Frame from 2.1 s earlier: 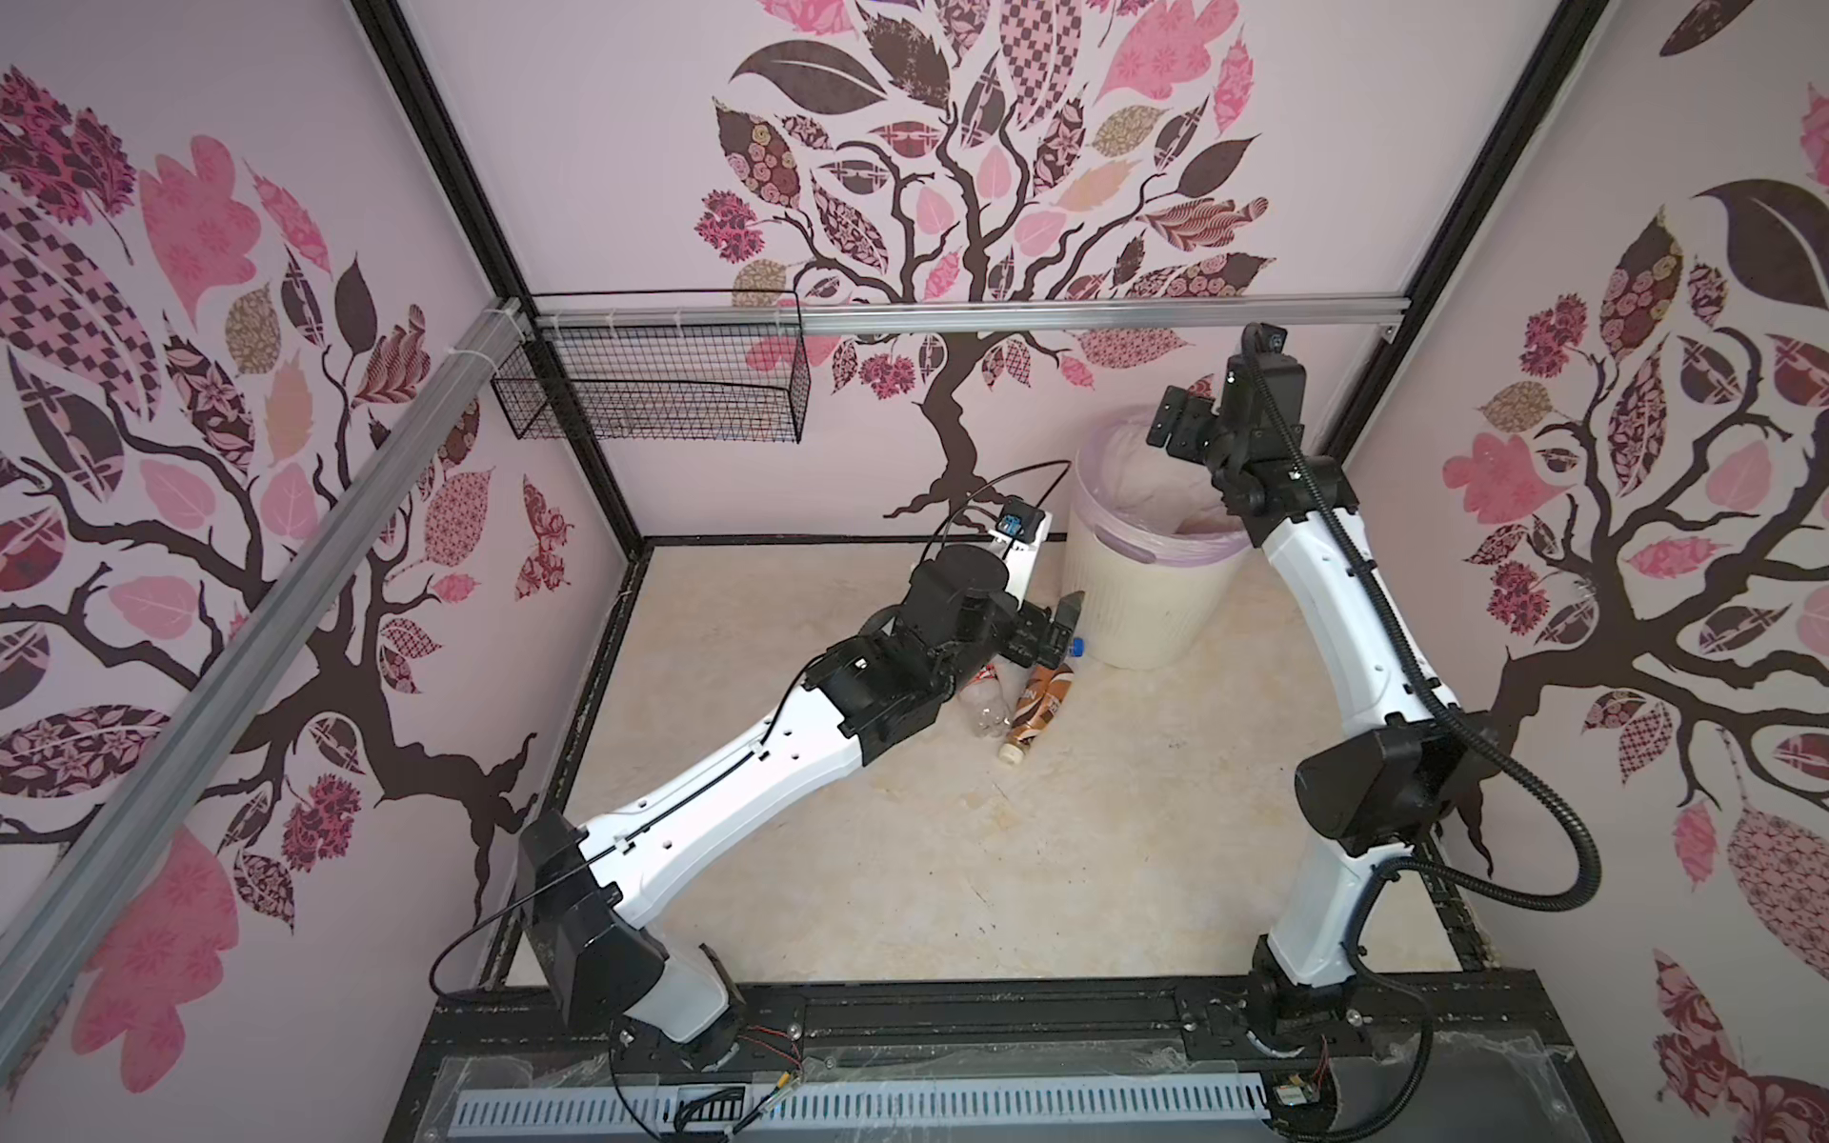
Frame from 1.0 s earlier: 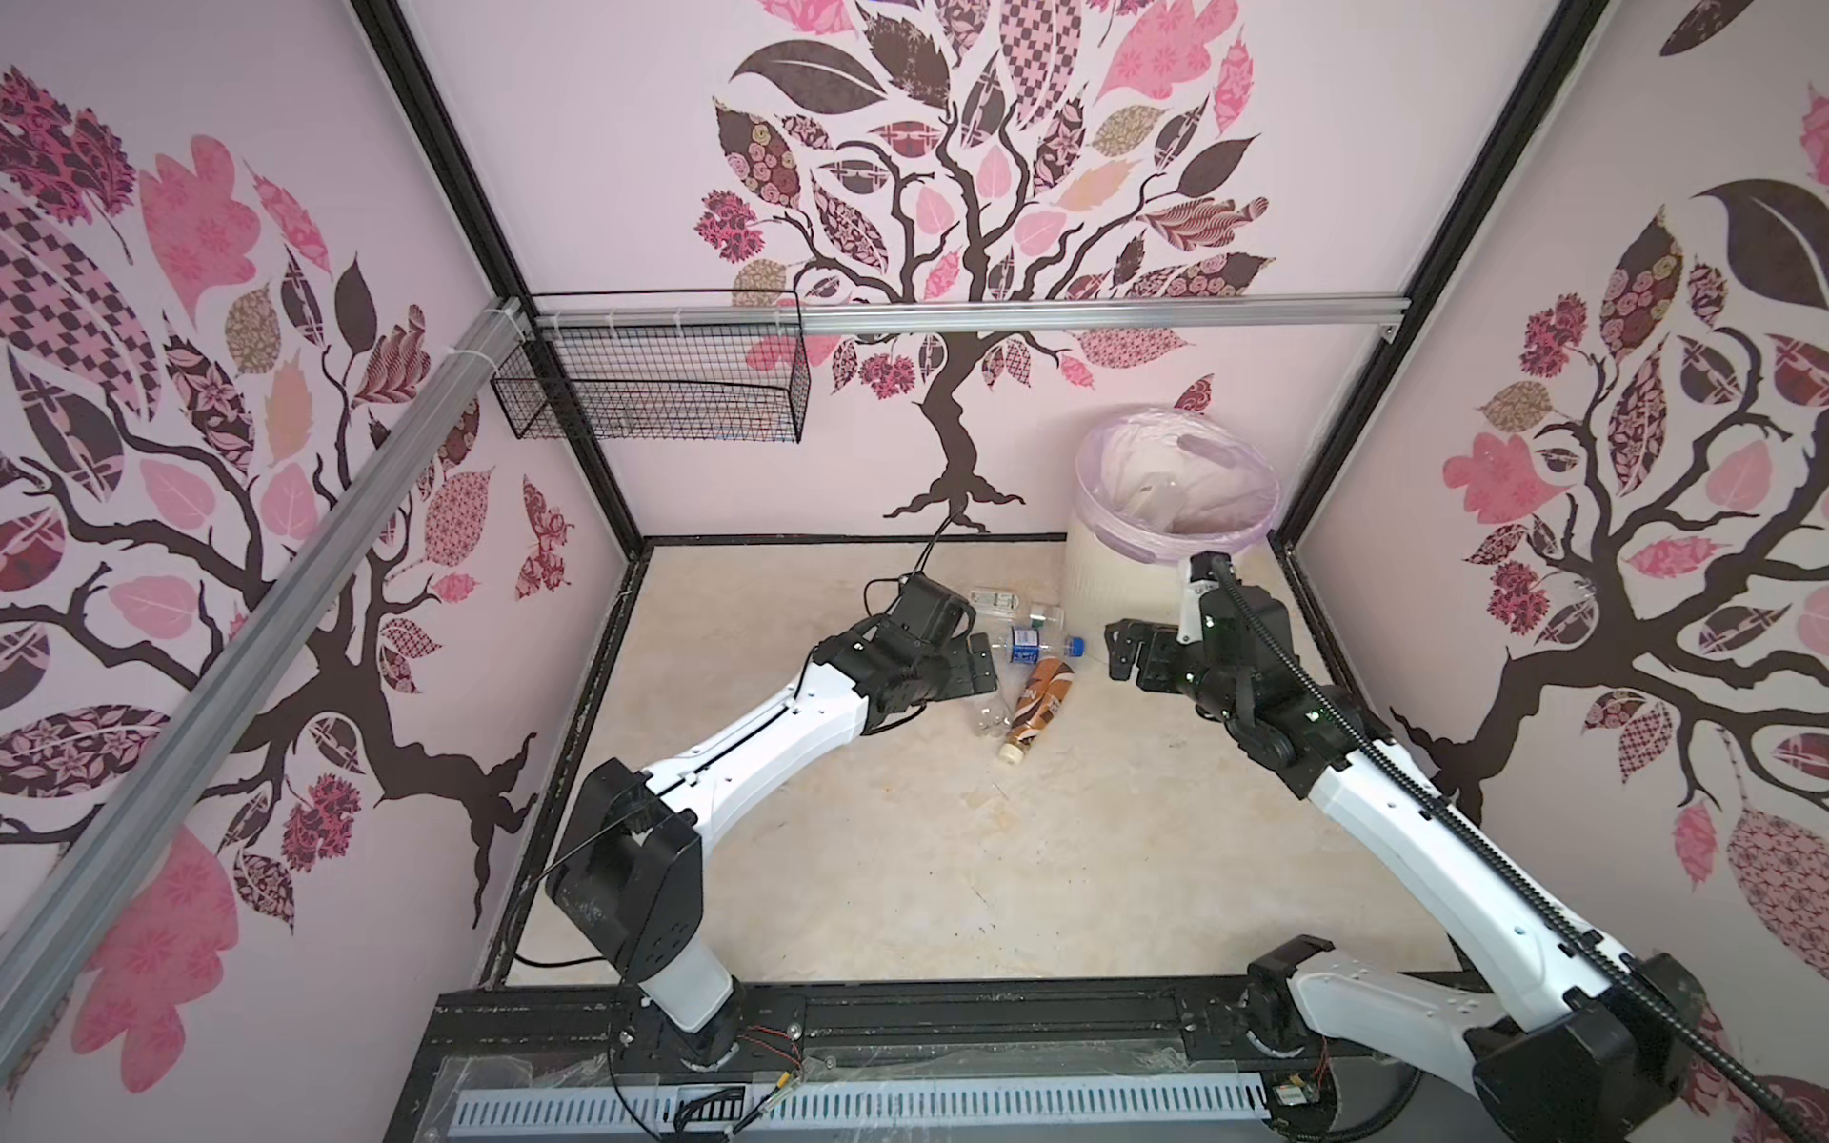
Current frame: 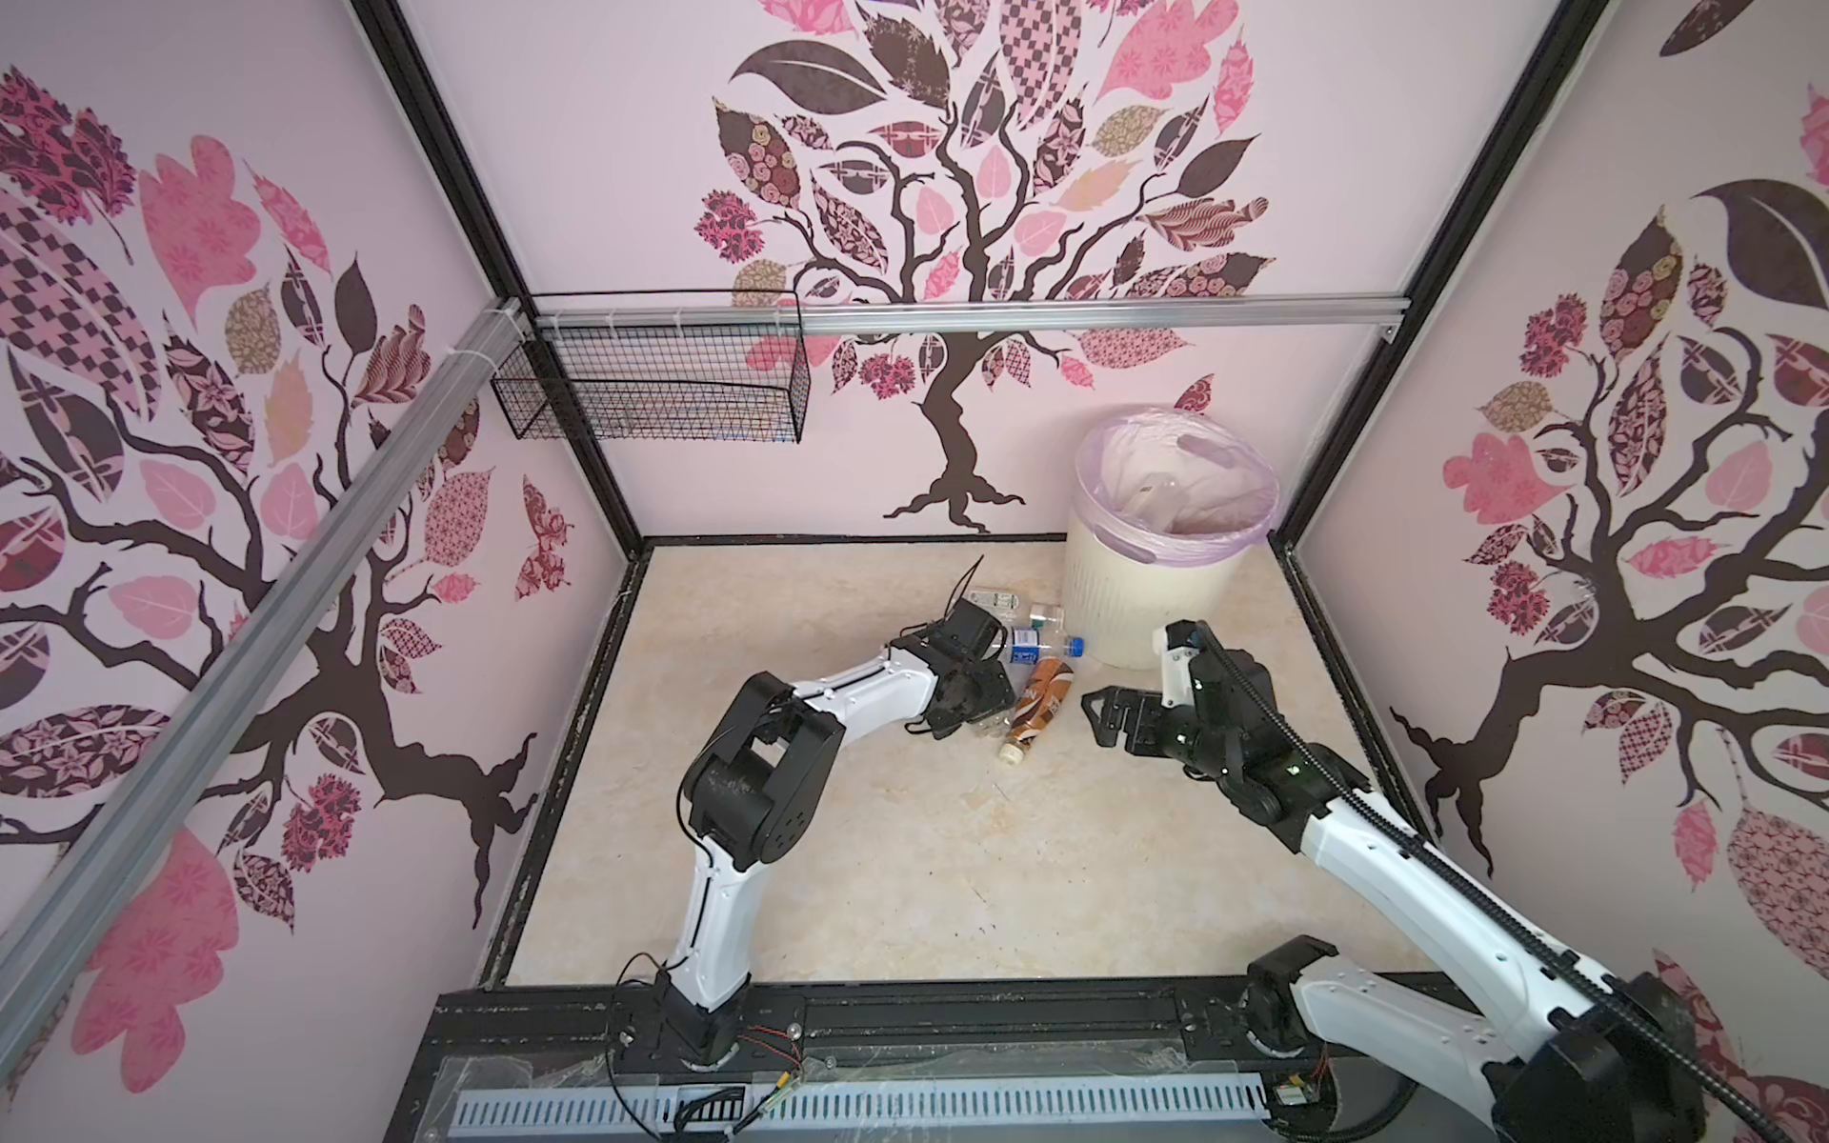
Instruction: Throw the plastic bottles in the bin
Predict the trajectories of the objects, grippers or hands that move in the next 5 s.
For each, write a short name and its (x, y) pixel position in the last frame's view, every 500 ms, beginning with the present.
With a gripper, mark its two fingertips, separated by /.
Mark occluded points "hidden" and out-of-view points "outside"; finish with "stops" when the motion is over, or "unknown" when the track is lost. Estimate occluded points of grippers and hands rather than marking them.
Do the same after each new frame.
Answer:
clear bottle with red label: (983, 694) (977, 697) (972, 703) (983, 666) (1015, 674) (1015, 674) (1012, 674) (1124, 542) (1237, 409) (1197, 451) (1178, 514)
robot's left gripper: (959, 720)/(1006, 698) (955, 710)/(989, 694) (956, 723)/(990, 712) (969, 702)/(1001, 698) (997, 705)/(1030, 710) (995, 706)/(1029, 712) (983, 704)/(1028, 712) (971, 651)/(1037, 662) (987, 557)/(1058, 572) (966, 562)/(1037, 575) (953, 600)/(1021, 607)
robot's right gripper: (1082, 701)/(1144, 707) (1078, 696)/(1137, 703) (1066, 696)/(1122, 708) (1033, 636)/(1080, 654) (1009, 611)/(1042, 628) (1008, 611)/(1028, 621) (1011, 614)/(1026, 621) (1052, 539)/(1069, 546) (1295, 328)/(1318, 340) (1235, 335)/(1288, 358) (1238, 339)/(1317, 373)

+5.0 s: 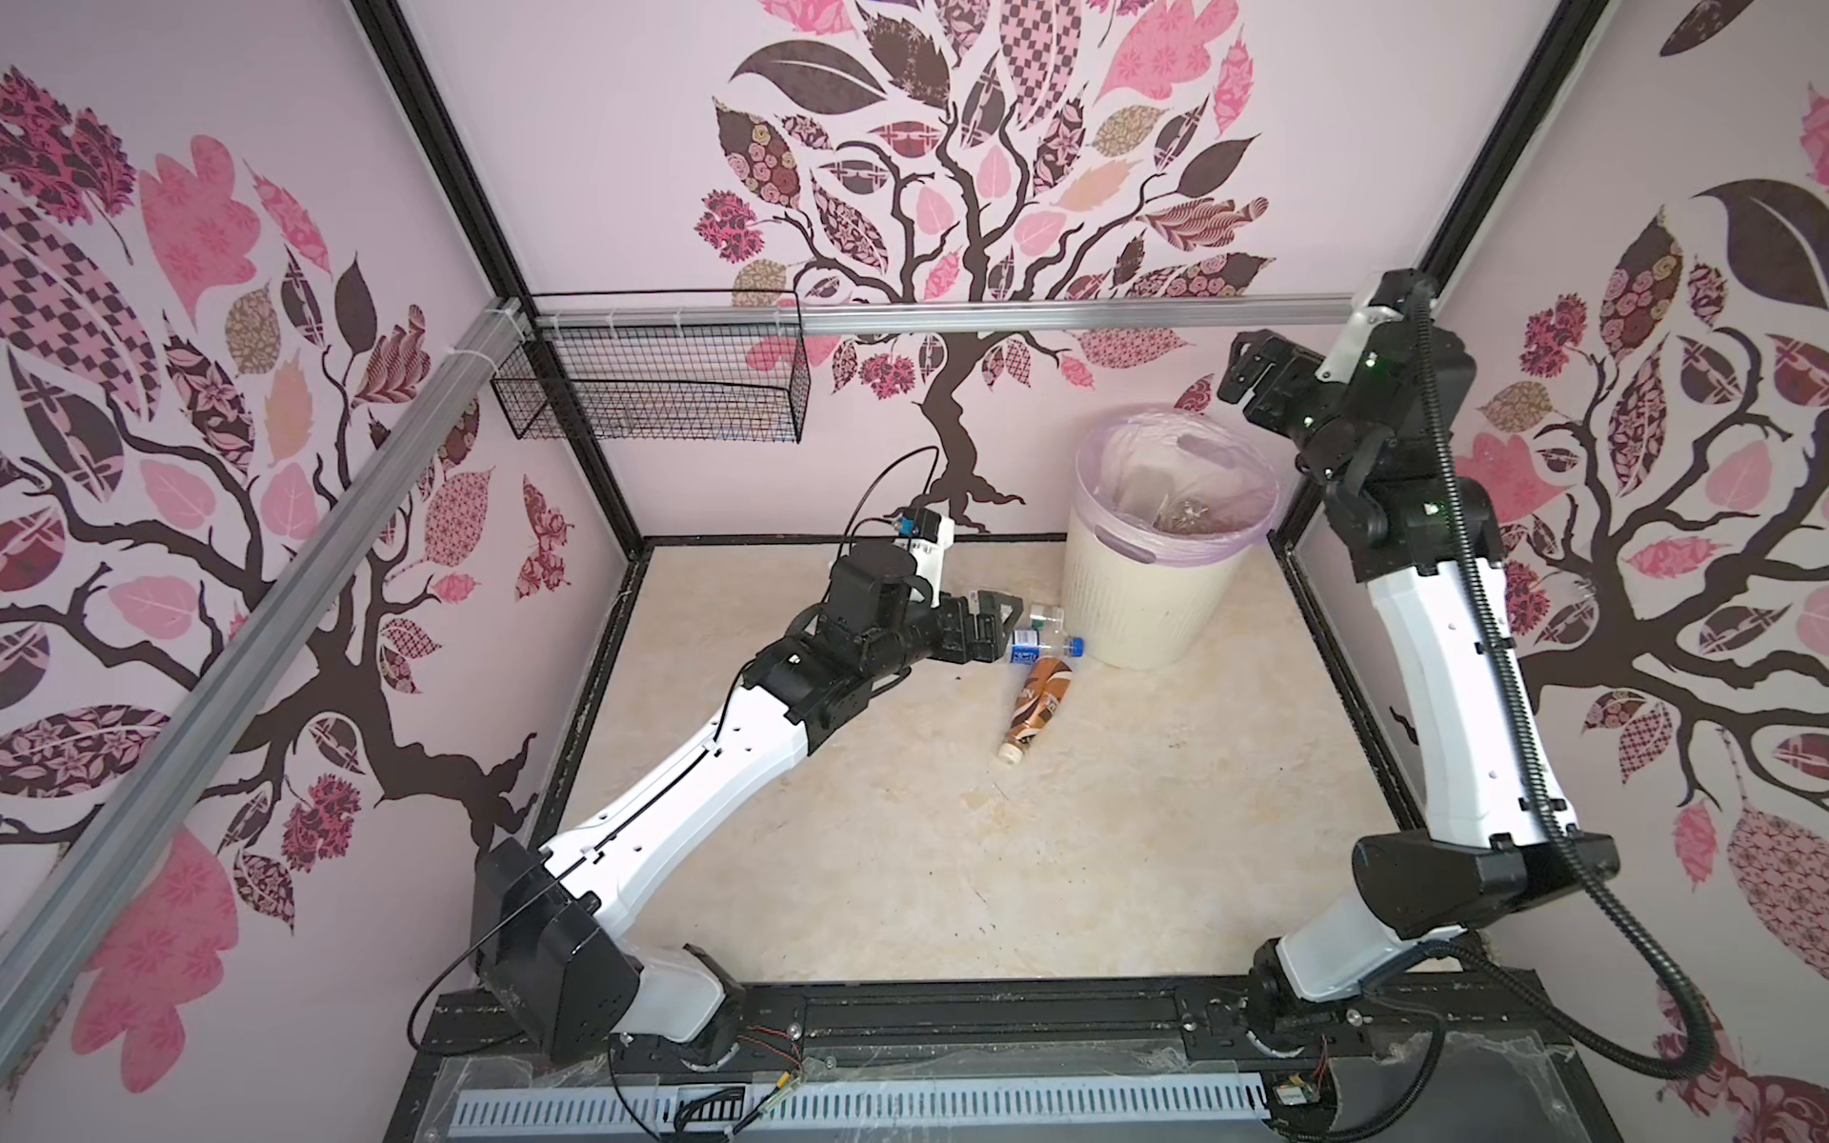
brown coffee bottle: (1037, 706) (1037, 706) (1037, 706) (1037, 706) (1037, 706) (1037, 706) (1035, 704) (1036, 688) (1031, 675) (1020, 666) (1018, 666)
robot's left gripper: (953, 600)/(1021, 607) (937, 661)/(1003, 663) (932, 724)/(997, 721) (953, 746)/(1017, 750) (986, 741)/(1041, 754) (997, 745)/(1032, 755) (1007, 744)/(1030, 751) (1002, 740)/(1025, 745) (1005, 727)/(1028, 732) stops
robot's right gripper: (1238, 339)/(1317, 373) (1133, 483)/(1207, 501) (1086, 678)/(1152, 690) (1097, 703)/(1158, 721) (1115, 691)/(1171, 719) (1111, 691)/(1163, 720) (1098, 709)/(1147, 737) (1092, 707)/(1138, 736) (1070, 664)/(1106, 698) (1021, 638)/(1051, 666) (1011, 634)/(1030, 653)

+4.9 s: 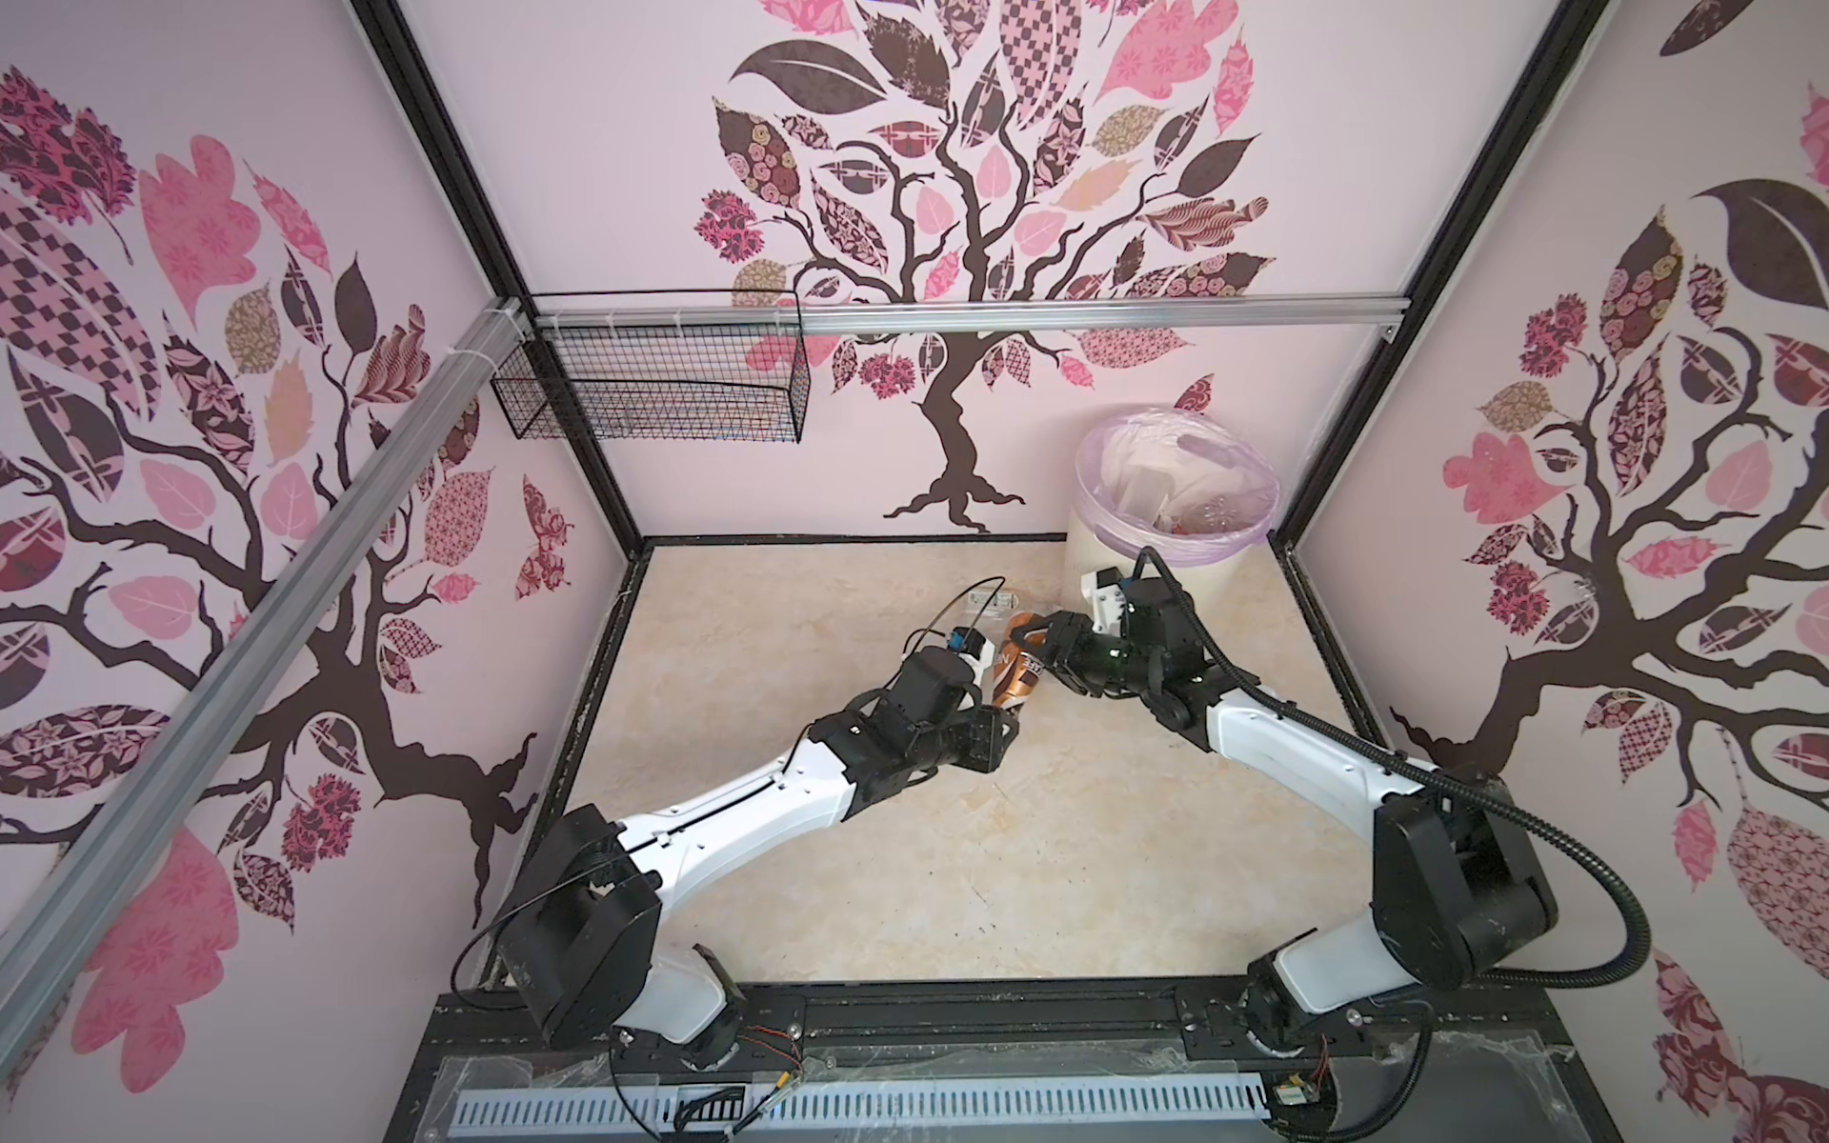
brown coffee bottle: (1017, 666) (1020, 666) (1117, 523) (1299, 362) (1247, 405) (1168, 479) stops
robot's left gripper: (993, 725)/(1018, 731) (972, 712)/(1024, 723) (974, 614)/(1048, 635) (1005, 563)/(1082, 589) (1000, 561)/(1077, 588) (985, 584)/(1060, 607) (930, 609)/(1003, 609) (923, 643)/(989, 637) (959, 637)/(1020, 638) (972, 631)/(1030, 635) (980, 630)/(1038, 634)
robot's right gripper: (1013, 634)/(1032, 652) (1016, 631)/(1036, 647) (1130, 476)/(1156, 488) (1436, 251)/(1478, 274) (1178, 403)/(1243, 433) (1200, 371)/(1267, 403) (1094, 507)/(1161, 523) (1074, 638)/(1138, 651) (1077, 673)/(1138, 685) stops

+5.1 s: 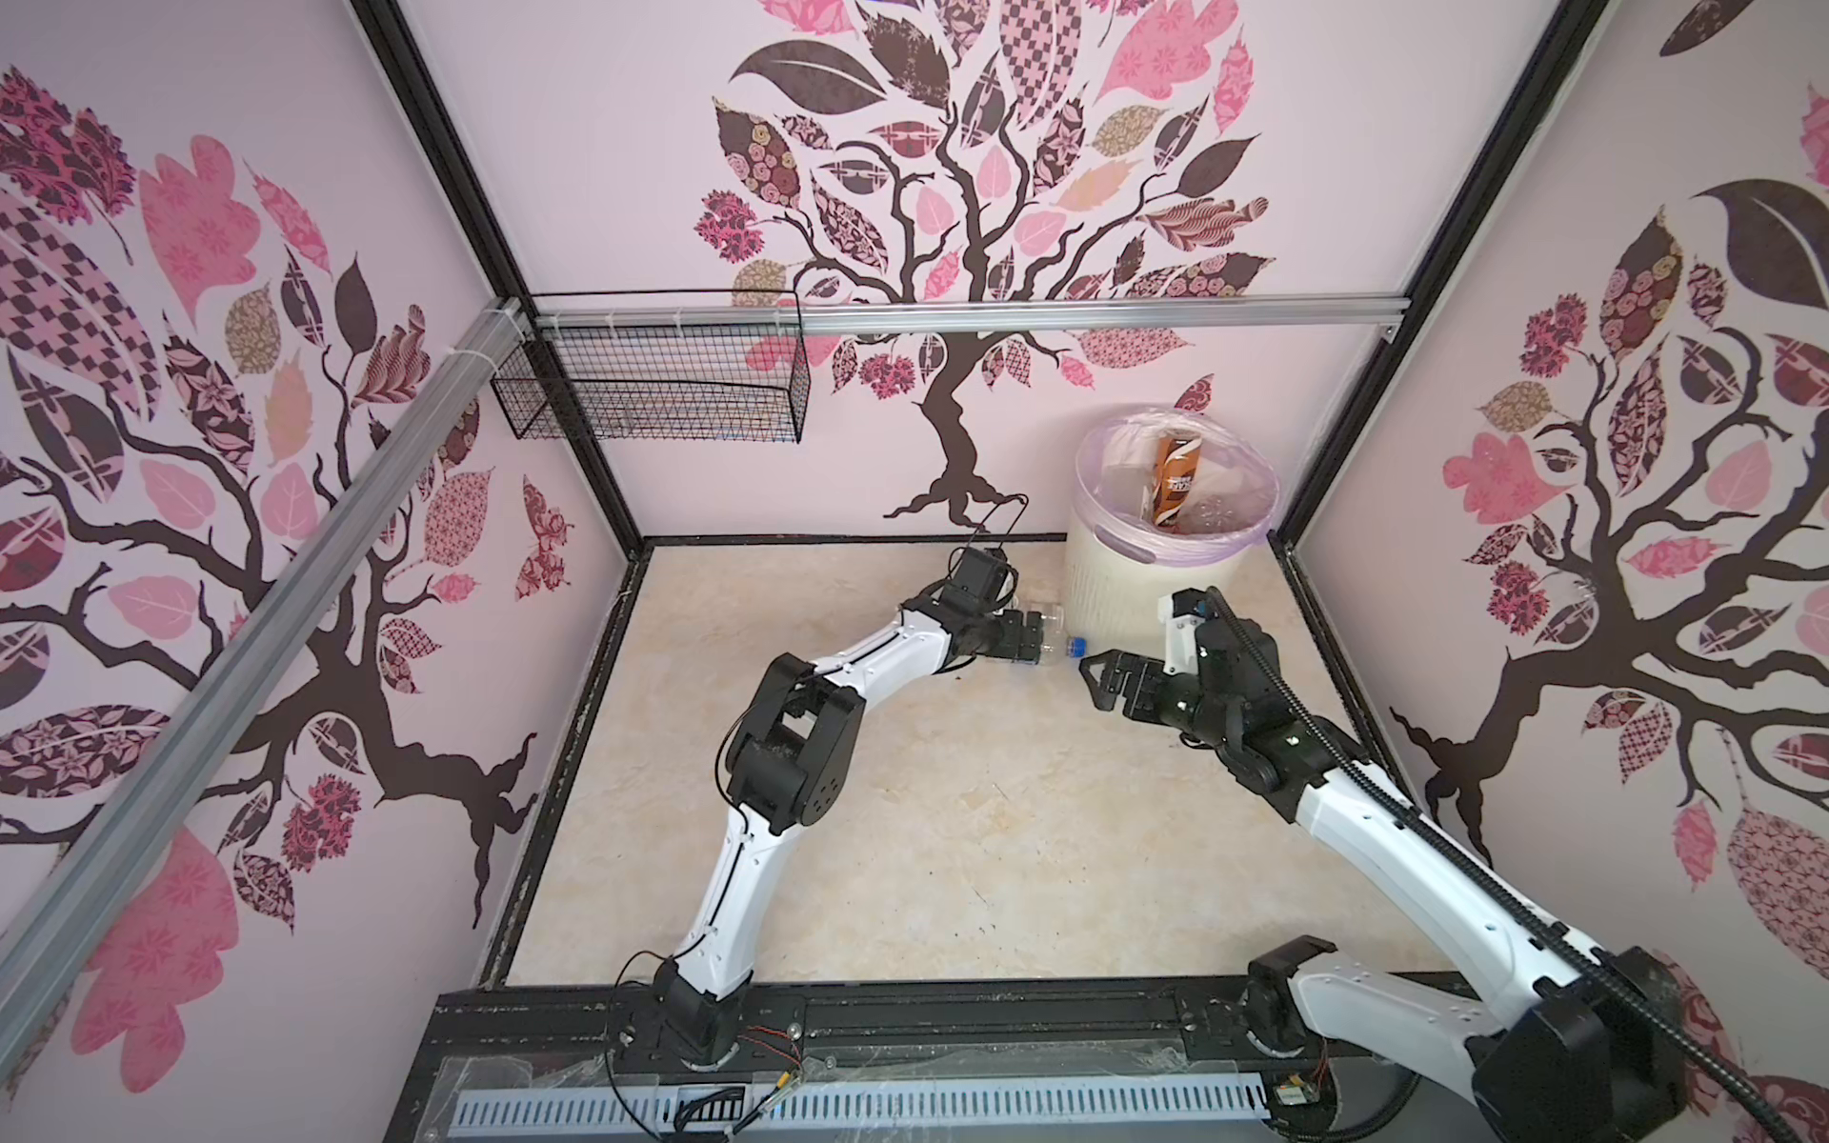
clear bottle with blue label: (1029, 646) (1040, 657) (1043, 669) (1043, 669) (1046, 669) (1053, 676) (1044, 698) (1020, 674) (1015, 664) stops
robot's left gripper: (981, 632)/(1039, 636) (994, 656)/(1053, 663) (999, 690)/(1061, 699) (994, 654)/(1053, 680) (1001, 659)/(1051, 688) (1012, 676)/(1046, 695) (1008, 704)/(1043, 716) (978, 696)/(1014, 693) stops
robot's right gripper: (1082, 664)/(1141, 676) (1088, 660)/(1146, 672) (1101, 659)/(1161, 673) (1106, 658)/(1164, 674) (1095, 666)/(1151, 683) (1103, 657)/(1154, 679) (1098, 668)/(1146, 694) (1093, 672)/(1138, 703) (1068, 610)/(1100, 642) (1020, 597)/(1045, 621) (1027, 602)/(1039, 614)

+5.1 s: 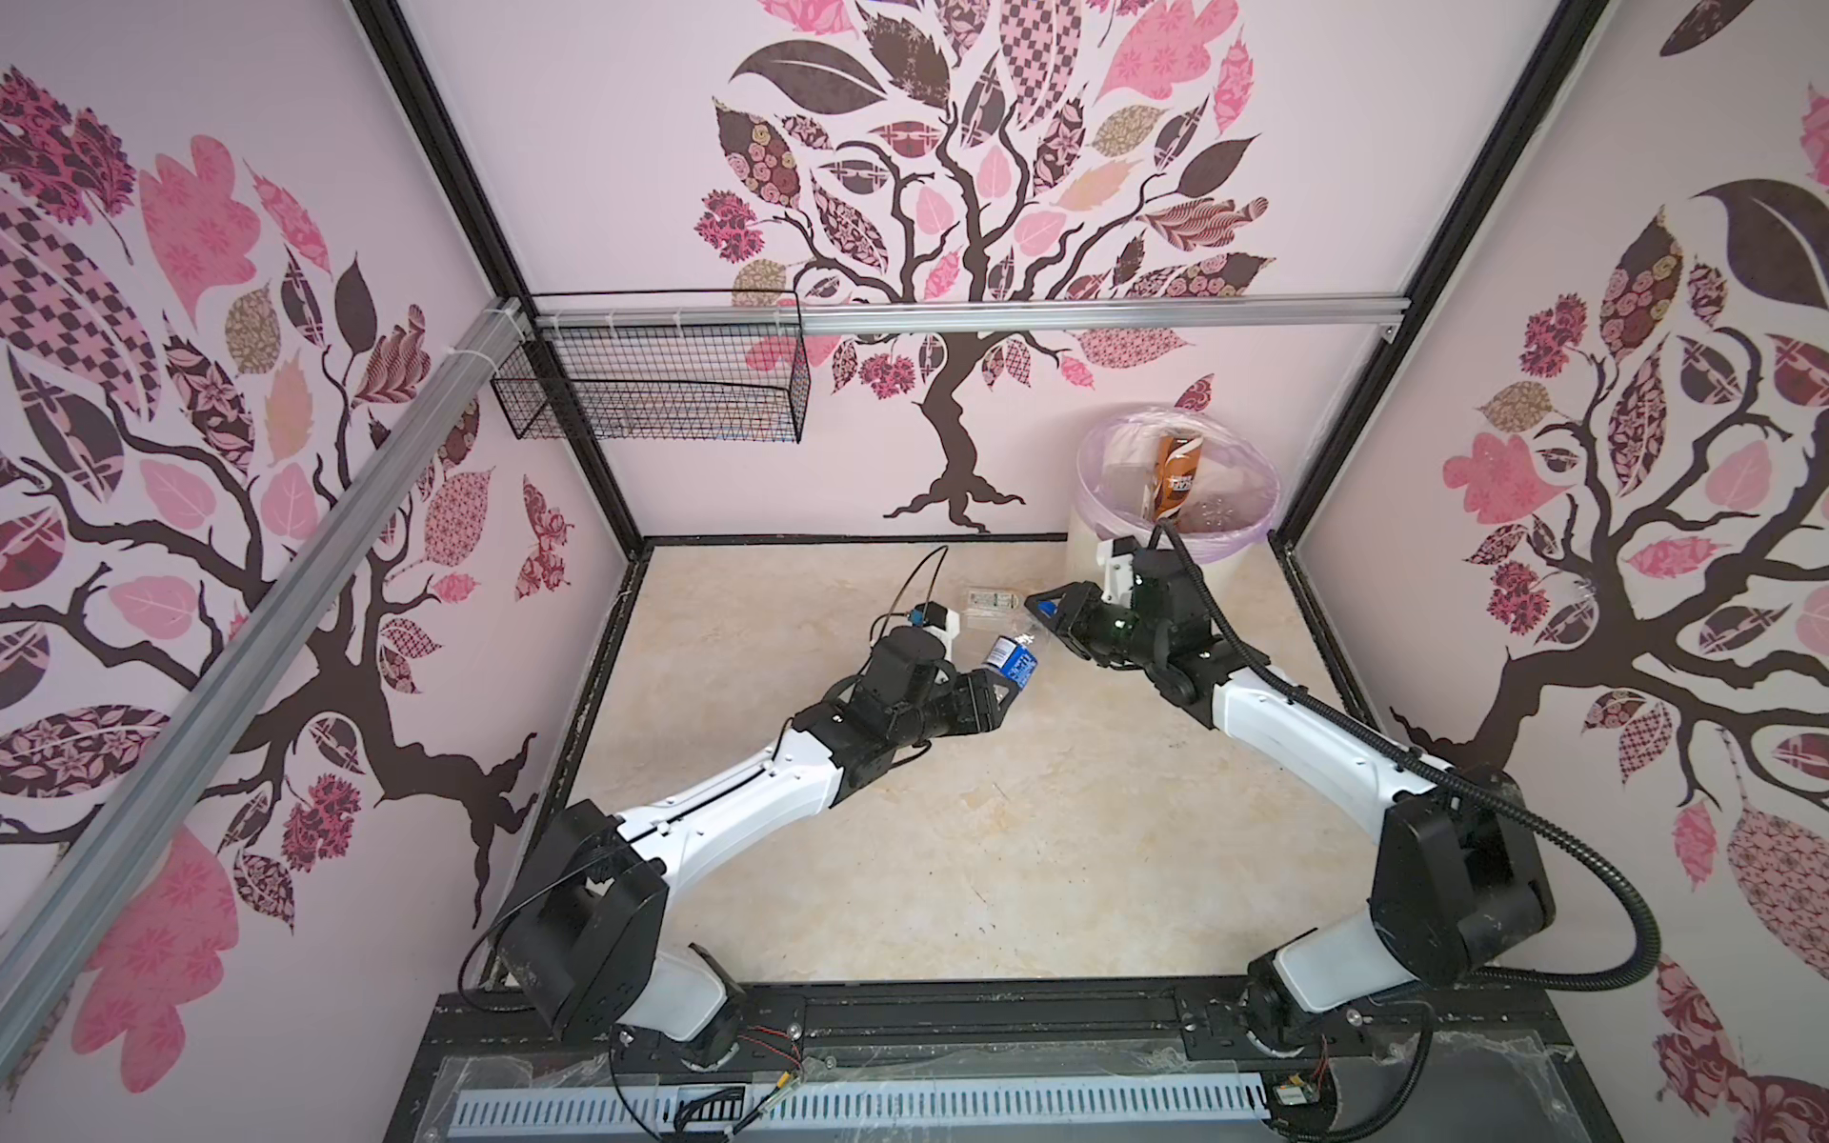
clear bottle with blue label: (1012, 660) (1061, 594) (1121, 541) (1165, 524) (1195, 515) stops
robot's left gripper: (977, 695)/(1014, 691) (967, 649)/(1030, 645) (1012, 529)/(1079, 529) (1020, 520)/(1085, 519) (1002, 541)/(1065, 538) (970, 565)/(1033, 557) (922, 586)/(979, 571) (952, 556)/(1003, 543) (951, 578)/(993, 556) (958, 604)/(1000, 580) (976, 611)/(1020, 591)
robot's right gripper: (1027, 602)/(1040, 614) (1050, 538)/(1066, 548) (1368, 357)/(1387, 375) (1321, 292)/(1353, 316) (1222, 380)/(1285, 419) (1226, 406)/(1289, 444) (1070, 612)/(1133, 624) (1058, 663)/(1119, 672) (1052, 654)/(1112, 662) (1052, 662)/(1112, 669) (1059, 667)/(1119, 674)

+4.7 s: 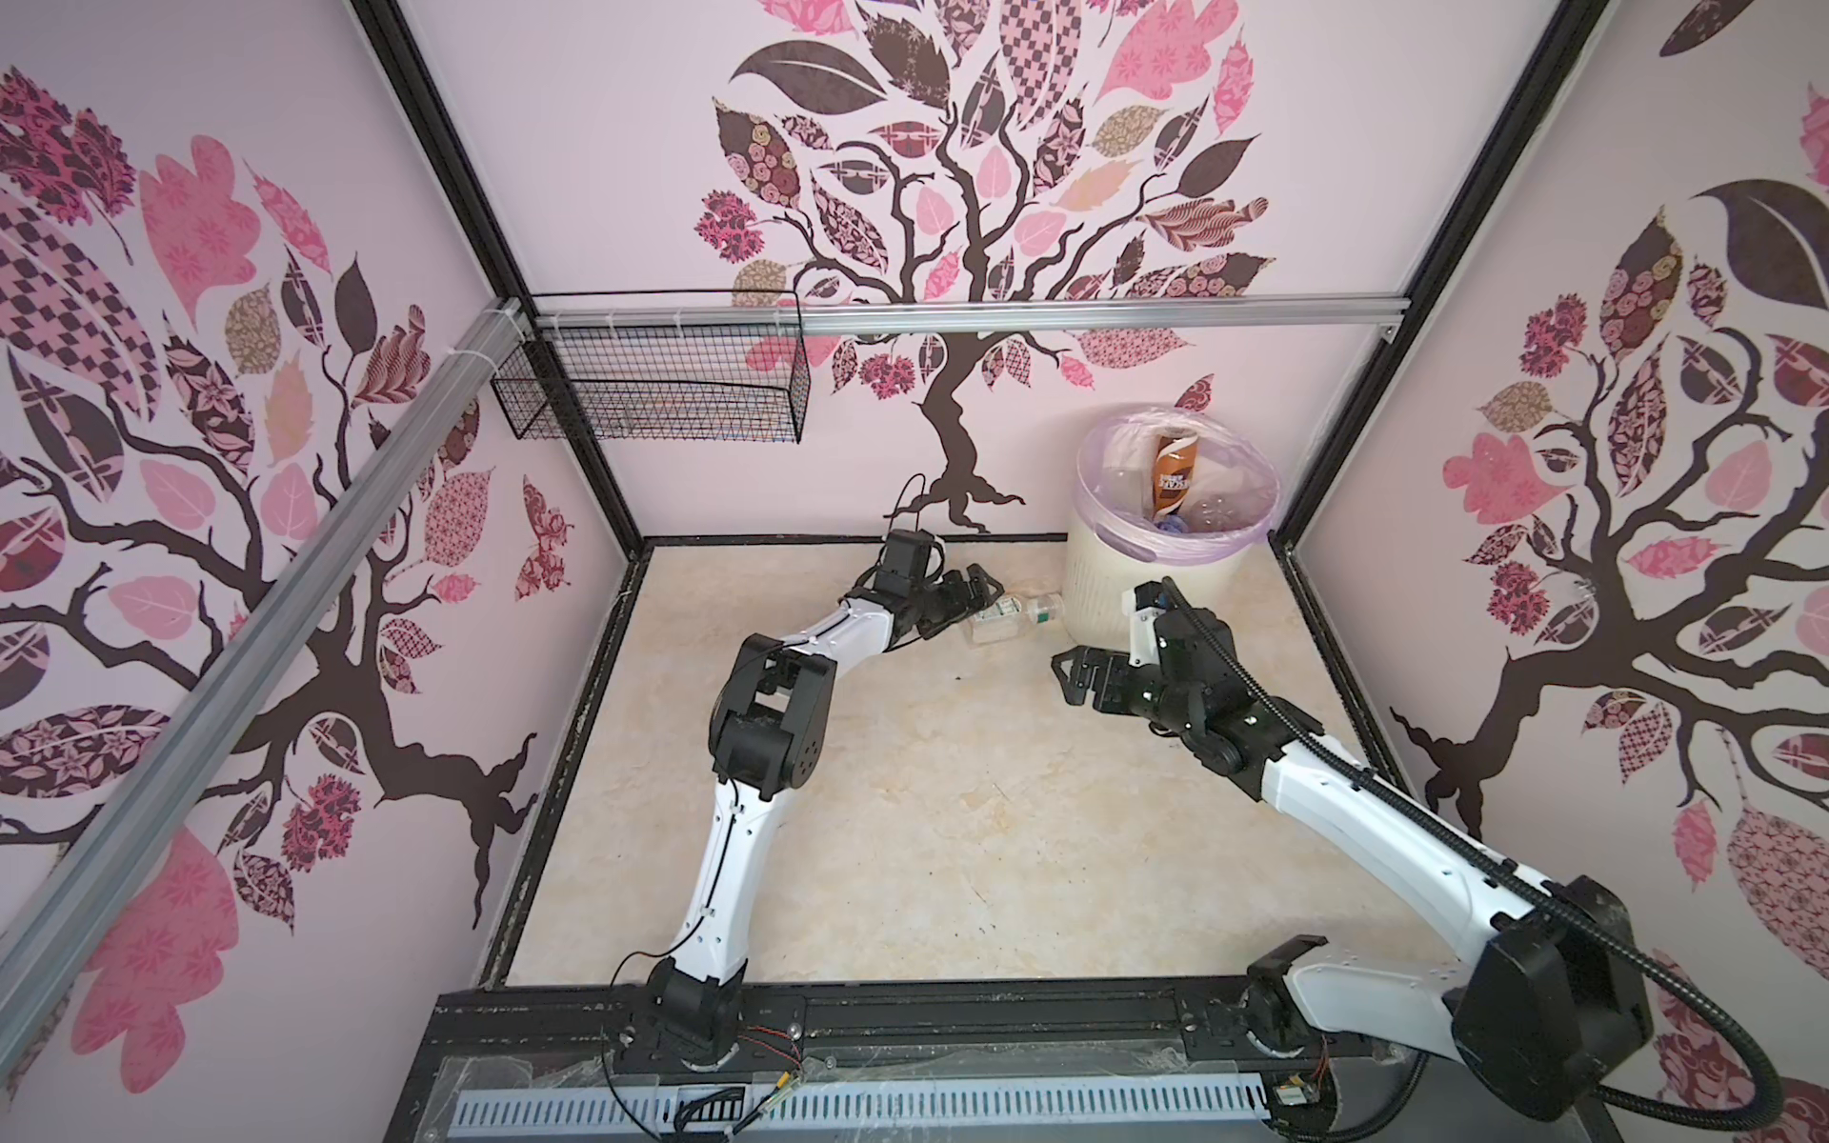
clear bottle with white and green label: (1006, 617) (1011, 619) (1015, 620) (1015, 620) (1015, 620) hidden hidden hidden hidden (936, 677) (979, 667)
robot's left gripper: (957, 610)/(999, 586) (980, 625)/(1027, 607) (971, 629)/(1025, 617) (986, 625)/(1039, 609) (987, 617)/(1042, 601) (977, 640)/(1036, 632) (967, 643)/(1018, 638) (966, 650)/(1001, 646) (918, 677)/(952, 670) (918, 713)/(951, 704) (968, 721)/(1003, 724)
robot's right gripper: (1053, 662)/(1112, 669) (1065, 665)/(1126, 672) (1071, 666)/(1133, 674) (1073, 669)/(1135, 676) (1073, 669)/(1136, 676) (1074, 669)/(1137, 675) (1075, 668)/(1138, 674) (1075, 671)/(1138, 678) (1073, 690)/(1134, 698) (1058, 693)/(1114, 706) (1035, 665)/(1087, 682)

